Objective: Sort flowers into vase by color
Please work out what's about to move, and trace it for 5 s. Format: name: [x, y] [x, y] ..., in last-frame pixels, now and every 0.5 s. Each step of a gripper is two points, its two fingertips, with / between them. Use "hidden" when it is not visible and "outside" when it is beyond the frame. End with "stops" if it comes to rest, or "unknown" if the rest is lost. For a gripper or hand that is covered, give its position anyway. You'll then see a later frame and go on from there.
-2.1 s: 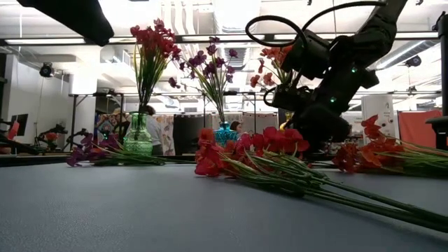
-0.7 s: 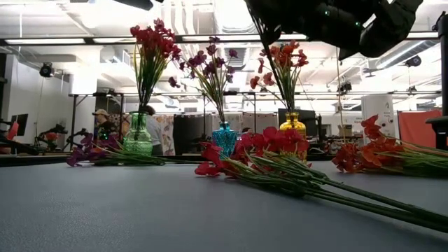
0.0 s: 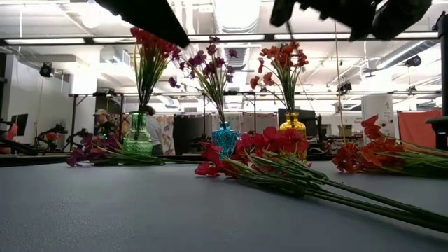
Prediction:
orange flower bunch: [284, 11] [332, 6] [292, 10] [264, 9] [235, 8] [221, 8] [202, 12] [198, 13] [201, 15] [238, 14] [275, 14]
robot's left gripper: [179, 42]/[186, 46] [175, 23]/[175, 26] outside [219, 9]/outside [243, 6]/outside [231, 13]/[231, 13] [207, 31]/[207, 30] [207, 33]/[208, 32] [205, 37]/[207, 34] [195, 63]/[201, 63] [194, 68]/[200, 69]
robot's right gripper: outside outside outside outside outside outside outside outside/[189, 0] outside/[190, 1] [229, 10]/[229, 10] [265, 28]/[266, 29]

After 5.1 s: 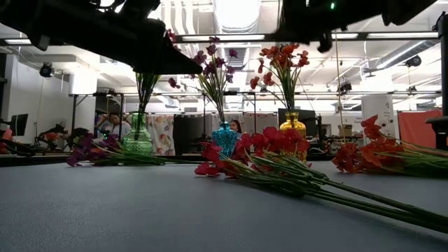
orange flower bunch: [282, 14] [295, 11] [296, 20] [290, 35] [284, 46] [278, 56] [273, 64] stops
robot's left gripper: [194, 69]/[200, 70] [194, 70]/[199, 71] [193, 71]/[199, 72] [193, 71]/[199, 72] [193, 73]/[199, 74] [192, 77]/[197, 78] stops
robot's right gripper: [271, 38]/[271, 39] [287, 42]/[287, 42] [289, 55]/[289, 56] [286, 69]/[286, 69] [286, 76]/[286, 76] [286, 79]/[293, 79] [286, 77]/[297, 78] [281, 57]/[289, 57] [270, 60]/[282, 56] [265, 64]/[274, 63] [269, 64]/[271, 64]

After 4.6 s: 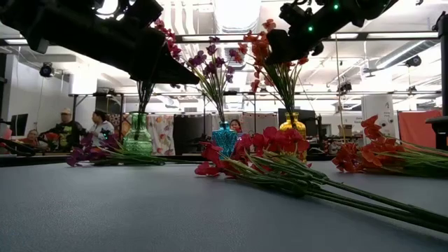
orange flower bunch: [273, 64] [272, 66] [274, 69] [277, 73] stops
robot's left gripper: [191, 80]/[197, 81] [191, 80]/[197, 81] [191, 81]/[197, 82] [191, 81]/[197, 82] [189, 86]/[195, 86] [165, 105]/[168, 108] [133, 99]/[132, 100] [114, 95]/[109, 97] [106, 96]/[99, 101] [109, 91]/[104, 98] [112, 88]/[109, 95]
robot's right gripper: [266, 64]/[274, 63] [270, 64]/[271, 64] [275, 67]/[275, 67] [277, 78]/[277, 78] [277, 77]/[279, 77] [284, 71]/[291, 71] [293, 69]/[299, 72] [394, 103]/[399, 111] outside outside outside

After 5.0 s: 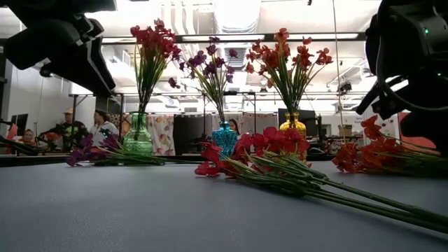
purple flower bunch: hidden hidden [367, 94] [314, 64] [261, 35] [227, 24] [224, 39] [222, 46] [222, 47] [221, 50] [221, 53]
robot's left gripper: [112, 88]/[109, 95] [116, 85]/[113, 93] [119, 83]/[116, 91] [121, 83]/[119, 89] [94, 95]/[87, 97] [48, 89]/[37, 83] outside outside outside stops
robot's right gripper: outside outside [395, 93]/[395, 93] [274, 11]/[274, 11] [235, 10]/[235, 10] [222, 41]/[222, 42] [222, 58]/[223, 58] [222, 62]/[223, 62] [222, 61]/[223, 61] [222, 66]/[223, 66] [222, 68]/[223, 69]

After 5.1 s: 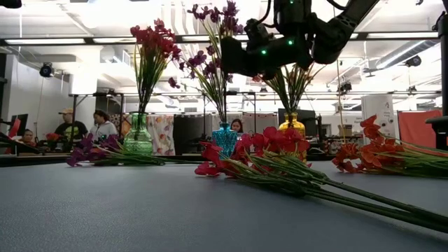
purple flower bunch: [221, 53] [221, 56] [220, 66] [219, 76] stops
robot's left gripper: outside outside outside outside [6, 101]/outside [66, 89]/[67, 84] [100, 69]/[97, 69] outside outside outside outside
robot's right gripper: [222, 69]/[223, 70] [222, 73]/[223, 73] [219, 76]/[227, 78] [220, 80]/[232, 81] [225, 50]/[238, 56] [233, 14]/[243, 24] outside/[237, 0] [191, 21]/[199, 24] [154, 55]/[165, 54] [131, 83]/[144, 78] [119, 124]/[133, 112]

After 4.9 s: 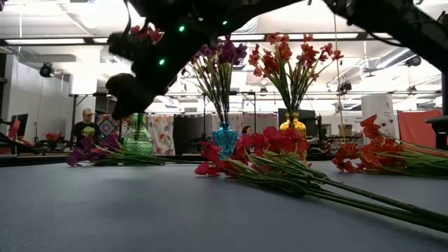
purple flower bunch: [118, 155] [118, 155] [118, 155] [118, 155] [118, 155] [115, 156] [109, 156] [97, 122] [180, 66] [264, 9] [293, 6]
robot's right gripper: [118, 117]/[132, 106] [124, 136]/[140, 126] [140, 154]/[155, 144] [145, 163]/[159, 153] [143, 167]/[156, 159] [144, 168]/[151, 164] [144, 168]/[144, 168] [139, 124]/[139, 124] [172, 63]/[173, 63] outside outside

